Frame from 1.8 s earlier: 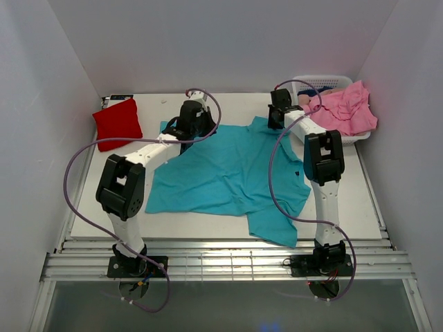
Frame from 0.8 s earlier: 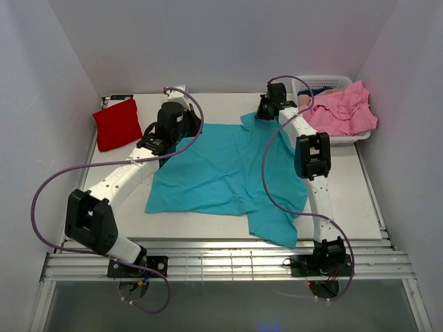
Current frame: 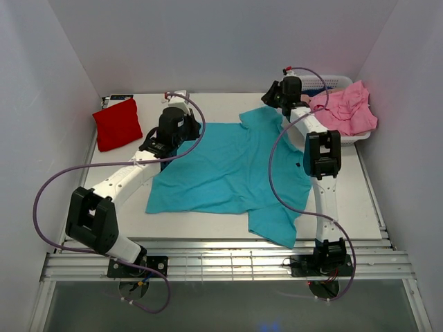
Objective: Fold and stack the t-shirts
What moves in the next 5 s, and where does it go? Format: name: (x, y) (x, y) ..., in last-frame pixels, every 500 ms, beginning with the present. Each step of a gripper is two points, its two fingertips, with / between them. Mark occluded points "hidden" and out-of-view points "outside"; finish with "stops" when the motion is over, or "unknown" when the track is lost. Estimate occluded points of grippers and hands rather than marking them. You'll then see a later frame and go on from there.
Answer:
teal t-shirt: (235, 172) (235, 172) (235, 172) (235, 172) (235, 172) (235, 172) (235, 172) (235, 172) (229, 168) (225, 167) (224, 167)
robot's left gripper: (200, 125)/(200, 125) (216, 130)/(216, 130) (215, 136)/(215, 136) (213, 136)/(213, 136) (211, 136)/(211, 136) (205, 136)/(205, 136) (165, 124)/(171, 122) (172, 140)/(172, 140) (168, 136)/(168, 136) stops
robot's right gripper: (262, 98)/(264, 98) (277, 86)/(277, 86) (276, 137)/(276, 137) (284, 142)/(284, 142) (290, 139)/(290, 139) (297, 142)/(297, 142) (285, 110)/(287, 109) (275, 133)/(275, 133) (278, 131)/(278, 131) (274, 125)/(274, 125) (268, 116)/(268, 116)

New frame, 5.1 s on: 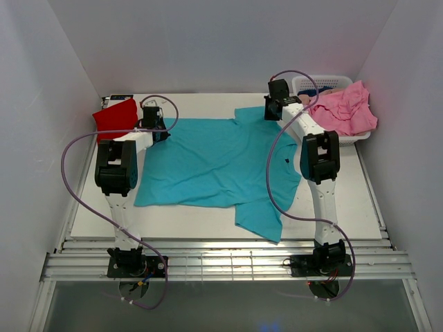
robot's left gripper: (165, 136)/(165, 136) (163, 130)/(163, 130) (143, 107)/(151, 105) (145, 123)/(153, 121) (148, 122)/(152, 121) (146, 121)/(146, 121) (147, 121)/(147, 121) (144, 114)/(144, 114) (147, 133)/(147, 133) (145, 131)/(145, 131) (143, 114)/(143, 114)
robot's right gripper: (270, 119)/(270, 119) (282, 125)/(282, 125) (274, 113)/(282, 114) (271, 113)/(280, 115) (271, 114)/(272, 114) (269, 114)/(269, 114) (269, 119)/(269, 119) (268, 126)/(268, 126) (270, 126)/(270, 126) (270, 128)/(270, 128) (270, 122)/(270, 122)

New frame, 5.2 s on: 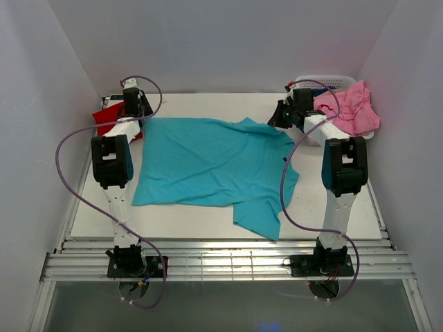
teal t-shirt: (220, 168) (220, 168) (220, 168) (220, 168) (220, 168) (220, 169) (220, 172) (220, 174) (220, 175) stops
robot's left gripper: (143, 110)/(148, 108) (141, 120)/(154, 116) (143, 121)/(150, 118) (146, 121)/(153, 119) (155, 120)/(155, 120) (154, 121)/(154, 121) (149, 120)/(149, 120) (150, 134)/(150, 134) (148, 136)/(148, 136) (146, 139)/(146, 139) (142, 138)/(142, 138)
robot's right gripper: (269, 123)/(269, 123) (269, 125)/(269, 125) (268, 128)/(268, 128) (268, 129)/(268, 129) (268, 129)/(268, 129) (267, 131)/(267, 131) (269, 137)/(269, 137) (271, 139)/(271, 139) (273, 139)/(273, 139) (275, 144)/(275, 144) (279, 147)/(279, 147)

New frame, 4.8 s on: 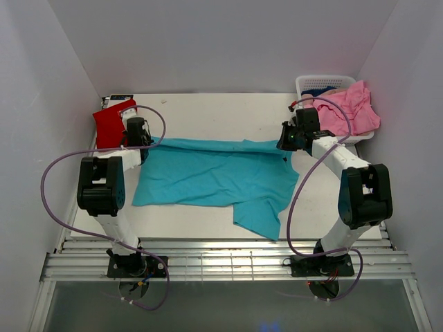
robot's left gripper: (142, 138)/(142, 138) (143, 143)/(143, 143) (143, 148)/(143, 148) (138, 154)/(145, 150) (146, 121)/(153, 117) (224, 131)/(224, 131) (239, 140)/(239, 140) (241, 149)/(241, 149) (240, 156)/(240, 156) stops
robot's right gripper: (278, 146)/(278, 146) (280, 151)/(280, 151) (282, 159)/(282, 159) (283, 162)/(283, 162) (283, 166)/(291, 166) (269, 149)/(273, 149) (260, 150)/(265, 150) (261, 152)/(266, 152) (259, 152)/(264, 152) (257, 150)/(262, 149) (258, 153)/(261, 153)

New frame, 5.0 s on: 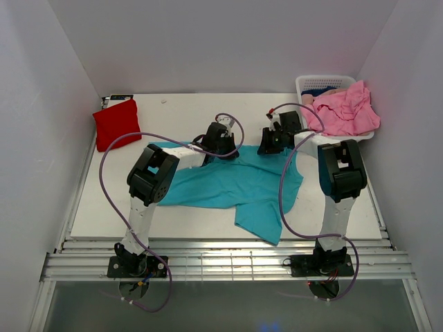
robot's right gripper: (258, 153)/(261, 152) (257, 155)/(257, 155) (254, 162)/(254, 162) (254, 190)/(256, 190) (257, 166)/(262, 165) (265, 168)/(266, 168) (278, 179)/(278, 179) (274, 171)/(274, 171) (274, 170)/(274, 170) (272, 177)/(272, 177) (275, 182)/(275, 182)

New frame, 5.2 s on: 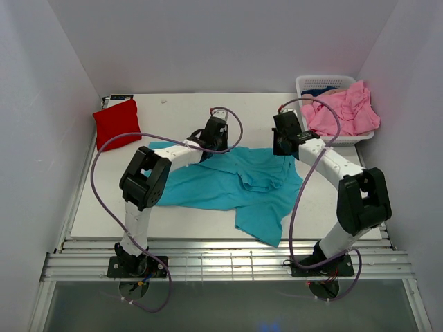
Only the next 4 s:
robot's left gripper: (226, 146)/(226, 146) (223, 143)/(223, 143) (216, 152)/(216, 152) (196, 139)/(196, 139) (156, 128)/(162, 125) (154, 133)/(163, 129) (157, 136)/(165, 133) (165, 137)/(171, 135) (166, 139)/(172, 136)
robot's right gripper: (279, 151)/(279, 151) (287, 151)/(287, 151) (296, 146)/(296, 146) (295, 144)/(296, 144) (242, 119)/(249, 118) (196, 143)/(200, 142) (190, 148)/(193, 147) (185, 156)/(187, 155) (183, 153)/(186, 152)

